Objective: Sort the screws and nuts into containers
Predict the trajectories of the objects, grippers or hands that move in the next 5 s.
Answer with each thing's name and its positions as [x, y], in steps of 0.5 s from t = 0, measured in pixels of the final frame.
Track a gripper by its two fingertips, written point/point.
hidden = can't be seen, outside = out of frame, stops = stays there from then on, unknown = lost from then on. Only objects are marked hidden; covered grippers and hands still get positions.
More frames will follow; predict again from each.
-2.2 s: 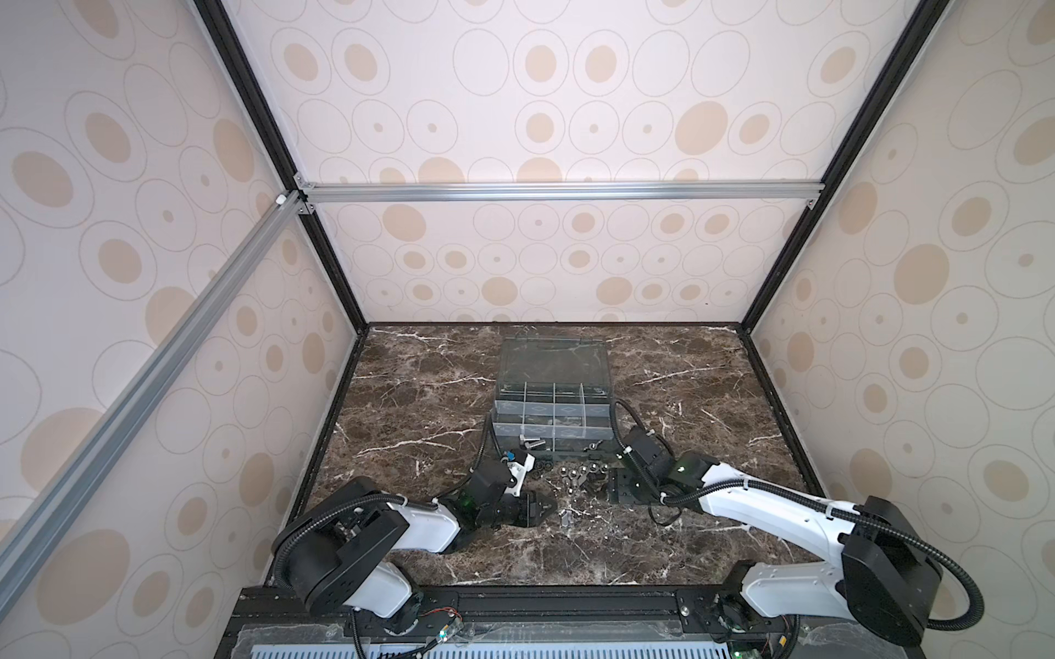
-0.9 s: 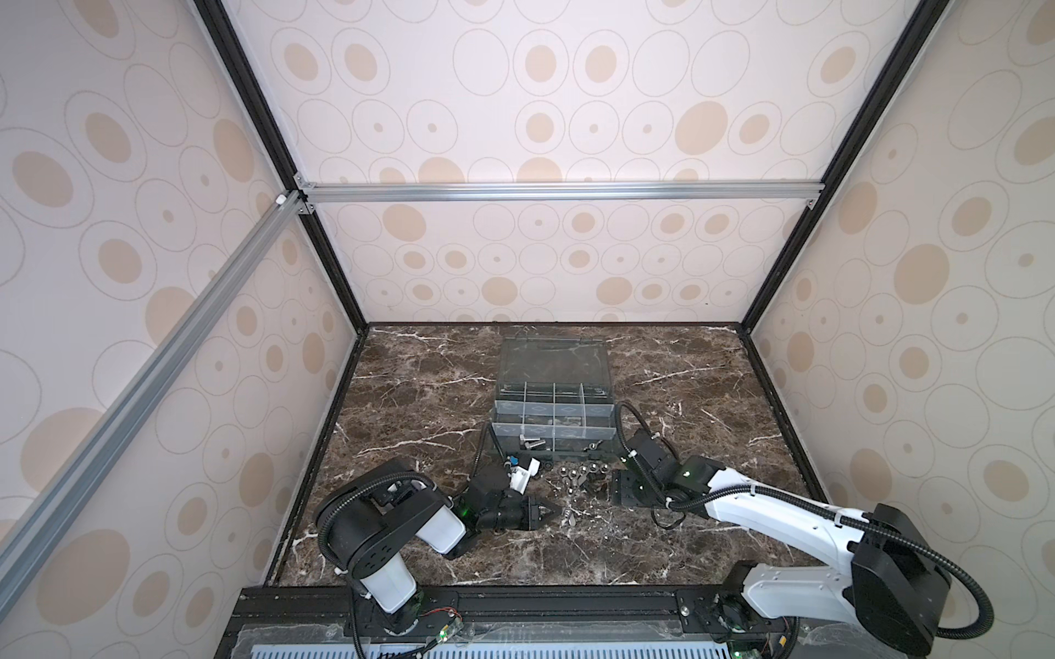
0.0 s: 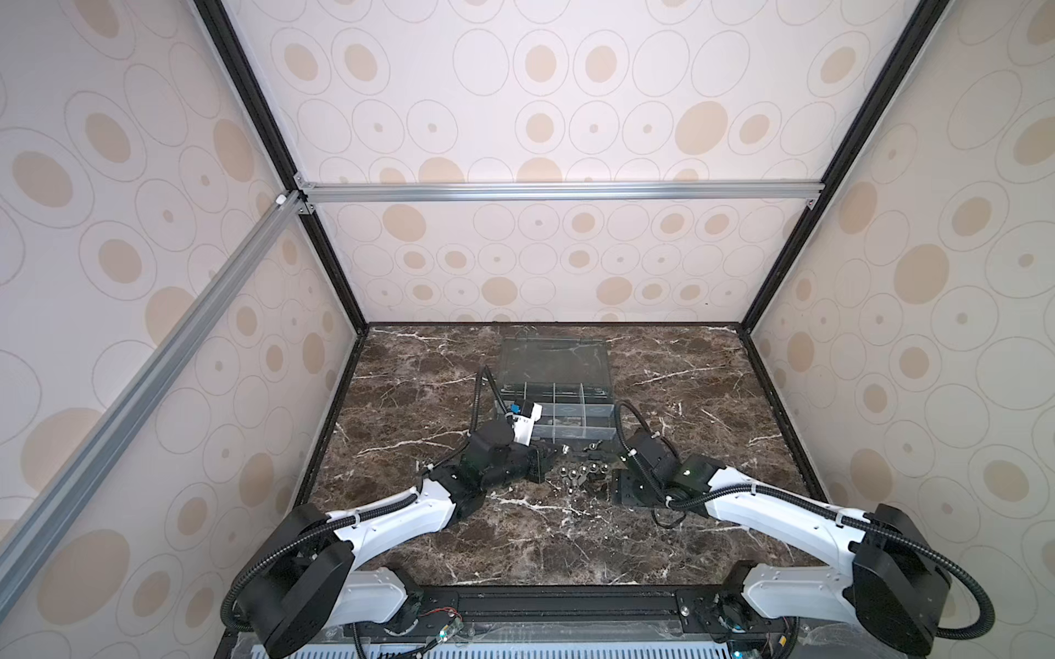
small silver nut: [560, 451] [570, 436] [579, 437] [582, 445] [582, 446] [582, 446] [582, 446] [582, 446] hidden hidden hidden
left gripper: [560, 450]/[560, 455] [570, 434]/[570, 439] [579, 431]/[579, 439] [576, 430]/[574, 441] [563, 429]/[561, 440] [550, 438]/[548, 449] [542, 445]/[541, 456] [536, 450]/[534, 461] [526, 456]/[526, 466] [518, 462]/[518, 472] [515, 464]/[515, 474]
right gripper: [610, 483]/[610, 494] [612, 483]/[612, 494] [614, 483]/[614, 495] [613, 484]/[613, 496] [608, 483]/[608, 494] [599, 481]/[599, 493] [585, 483]/[587, 494] [575, 488]/[577, 499] [564, 491]/[567, 502] stops

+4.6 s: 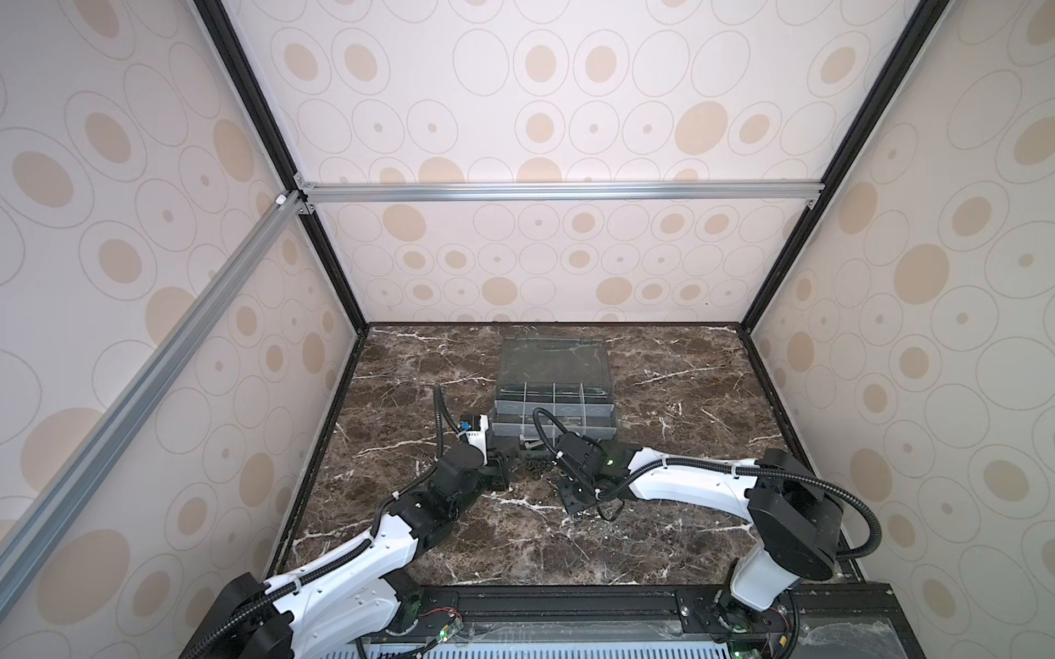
right gripper: [557, 489]/[562, 501] [557, 493]/[560, 499] [558, 489]/[562, 494] [560, 476]/[564, 481] [564, 457]/[567, 462] [568, 450]/[571, 455] [571, 446]/[573, 452] [575, 445]/[577, 452] [581, 451]/[583, 459] [584, 456]/[586, 464] [585, 460]/[587, 468]

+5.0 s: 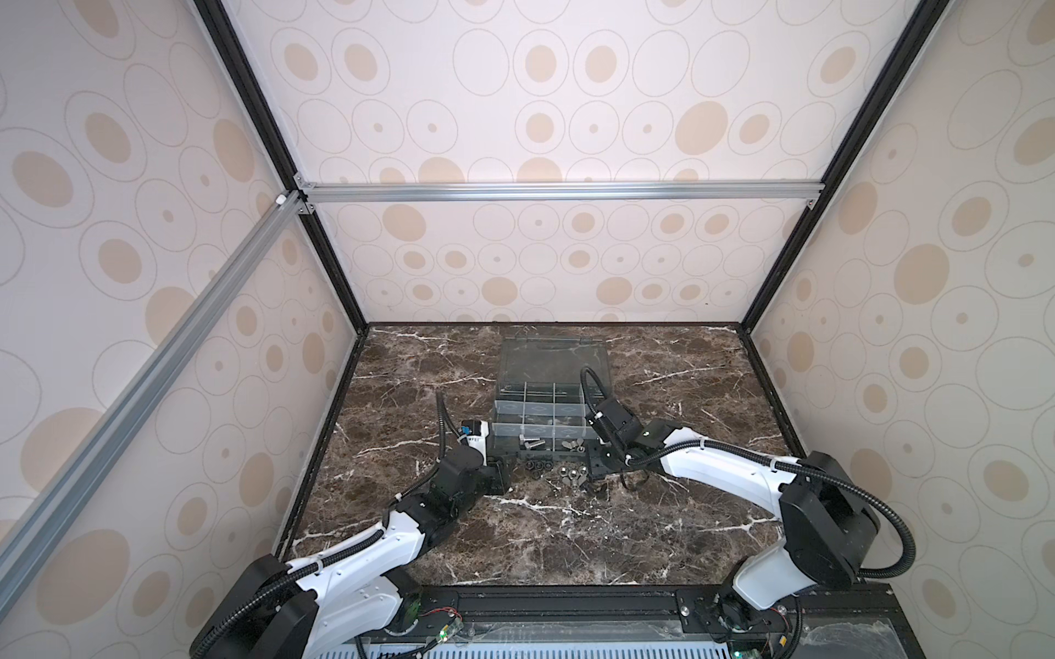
right gripper: [585, 460]/[587, 468] [589, 462]/[590, 471] [592, 465]/[594, 475] [584, 469]/[587, 478] [569, 473]/[574, 482] [554, 478]/[560, 486] [552, 480]/[559, 488] [550, 481]/[557, 489] [550, 482]/[556, 488] [554, 482]/[557, 487] [561, 463]/[564, 468]

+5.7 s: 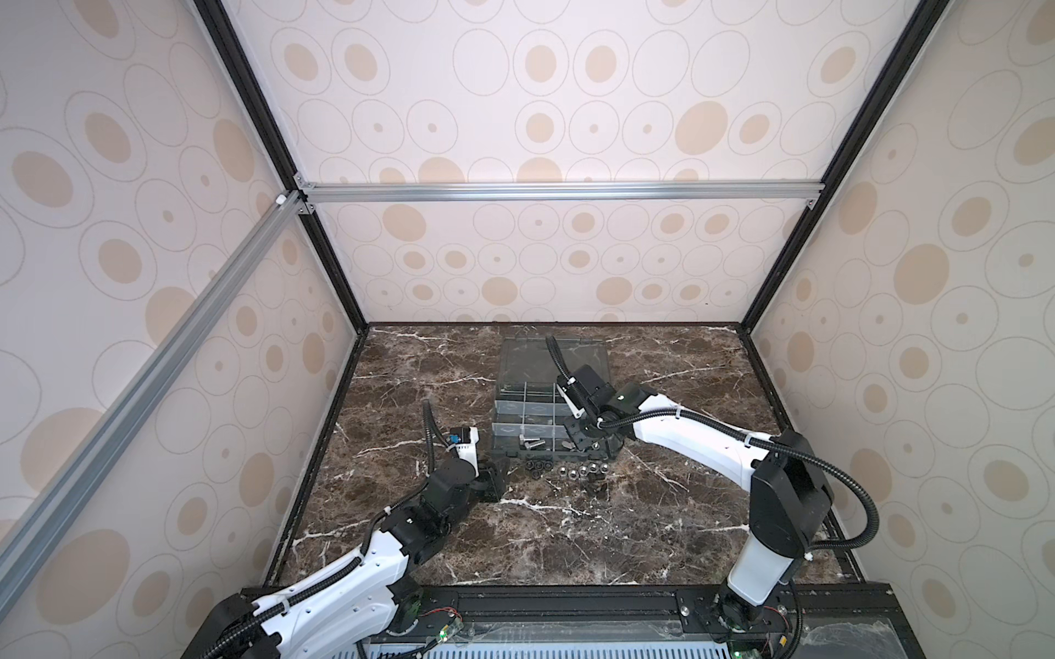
left gripper: [508, 474]/[508, 484] [508, 475]/[508, 485] [508, 476]/[508, 486] [512, 477]/[512, 487] [518, 475]/[518, 485] [525, 474]/[525, 483] [531, 473]/[531, 483] [536, 473]/[536, 483] [542, 473]/[542, 483] stops
right gripper: [570, 437]/[574, 442] [571, 436]/[575, 443] [574, 438]/[579, 446] [585, 446]/[589, 454] [591, 453]/[594, 462] [597, 460]/[600, 470] [603, 463]/[605, 473] stops

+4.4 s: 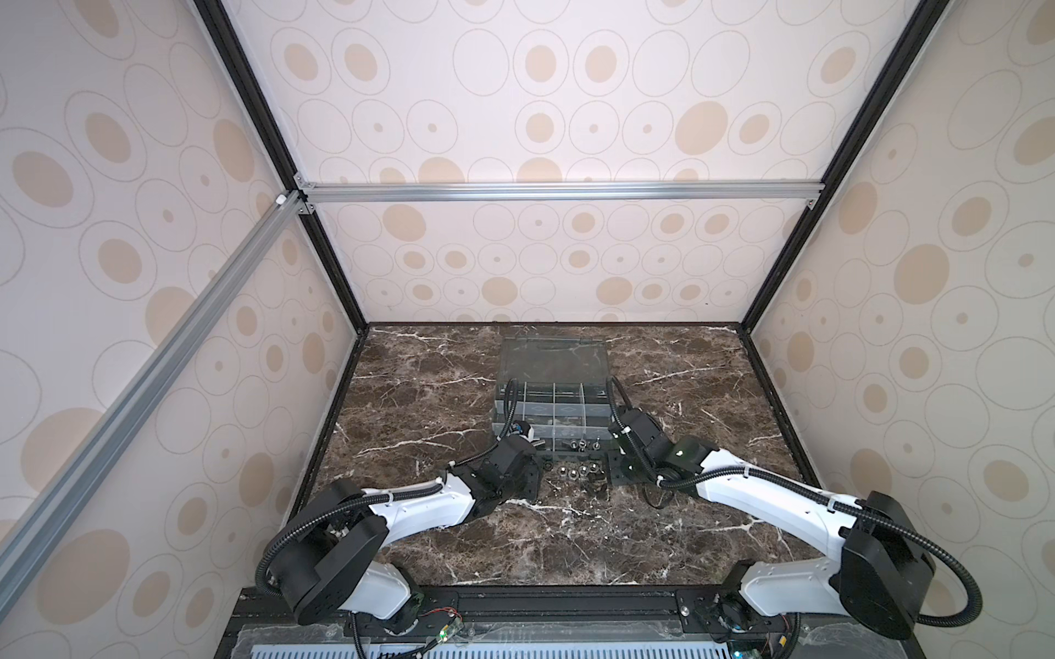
left gripper: [544, 473]/[544, 483] [546, 473]/[546, 483] [547, 473]/[547, 483] [549, 473]/[549, 483] [551, 473]/[551, 481] [552, 474]/[552, 480] [548, 471]/[548, 475] [546, 459]/[546, 464] [543, 449]/[543, 454] [538, 441]/[538, 446] [526, 430]/[526, 435]

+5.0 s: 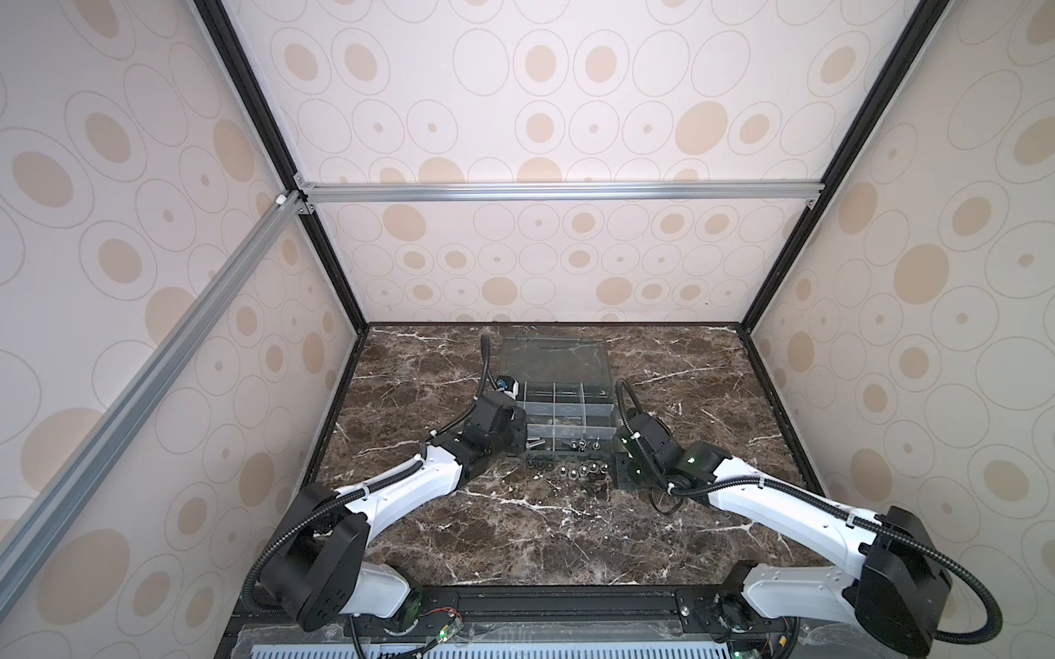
left gripper: [526, 430]/[526, 435] [518, 423]/[518, 428] [516, 418]/[516, 425] [513, 420]/[513, 428] [510, 422]/[510, 431] [506, 426]/[506, 436] [500, 436]/[500, 446] [491, 450]/[491, 459] [483, 461]/[483, 471] stops
right gripper: [613, 466]/[615, 476] [615, 466]/[617, 476] [615, 468]/[617, 478] [614, 469]/[616, 478] [614, 469]/[615, 479] [612, 470]/[614, 479] [599, 470]/[601, 479] [573, 469]/[576, 479] [549, 468]/[554, 478] [542, 467]/[548, 477] [535, 467]/[541, 477]

